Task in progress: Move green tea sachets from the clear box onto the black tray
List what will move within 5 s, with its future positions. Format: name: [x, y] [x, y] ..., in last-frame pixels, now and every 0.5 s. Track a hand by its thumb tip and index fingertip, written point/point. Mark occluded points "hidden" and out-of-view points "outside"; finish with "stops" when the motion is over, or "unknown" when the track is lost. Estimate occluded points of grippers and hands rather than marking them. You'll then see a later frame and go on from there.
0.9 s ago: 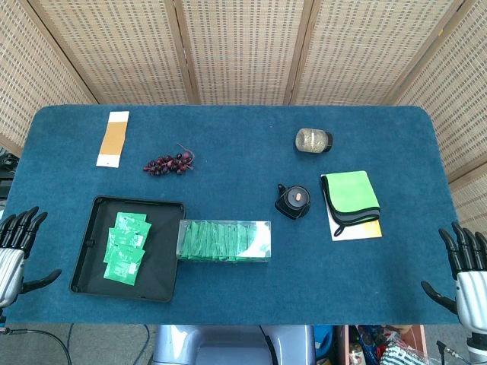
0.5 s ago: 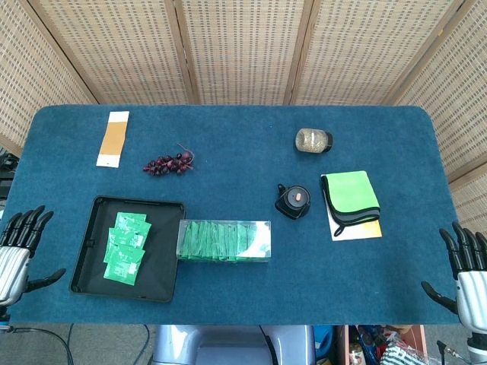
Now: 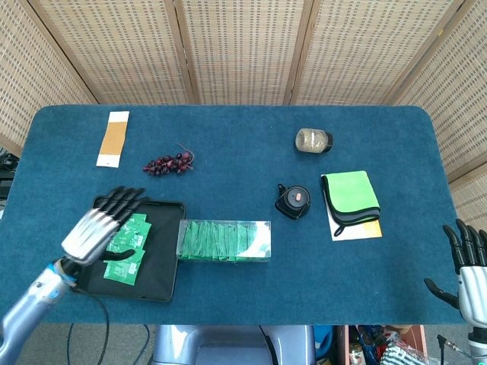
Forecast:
clear box with hinged lid: [224, 240] [224, 240] [224, 240] [225, 240] [226, 239] [227, 234] [227, 223] stops
left robot hand: [135, 252]/[148, 198] [190, 256]/[221, 211] [199, 258]/[230, 214] [200, 257]/[230, 215] [205, 243]/[231, 212] [206, 219]/[227, 193] [190, 195]/[205, 169] [189, 208]/[206, 177] [191, 229]/[208, 214] [191, 232]/[205, 221] [197, 233]/[211, 221]
right robot hand: [425, 279]/[444, 226] [428, 277]/[447, 223] [431, 274]/[452, 221] stops

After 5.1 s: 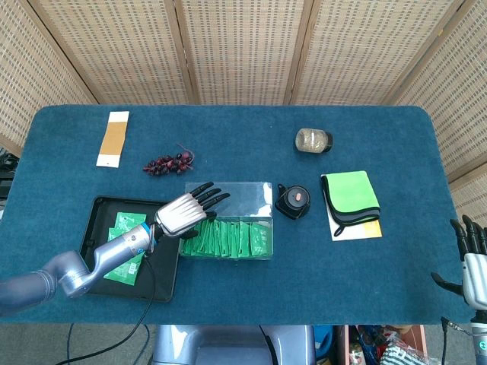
bunch of green tea sachets: [215, 239] [215, 239] [215, 239] [217, 240] [221, 240] [221, 240] [218, 234] [218, 218] [189, 211] [136, 225] [140, 246]
left robot hand: [198, 233]/[212, 221] [201, 235]/[218, 222] [204, 238]/[221, 227] [208, 239]/[222, 229] [215, 237]/[224, 232] [215, 236]/[222, 230] [211, 227]/[216, 223] [200, 214]/[204, 210] [168, 210]/[172, 205] [116, 226]/[119, 221] [120, 244]/[126, 232]
right robot hand: [431, 273]/[450, 220] [431, 273]/[450, 220] [431, 273]/[450, 220] [431, 273]/[450, 220] [431, 274]/[450, 220] [431, 274]/[450, 221] [431, 275]/[450, 221] [430, 275]/[449, 221] [427, 276]/[445, 222] [423, 277]/[440, 223] [421, 278]/[437, 224]

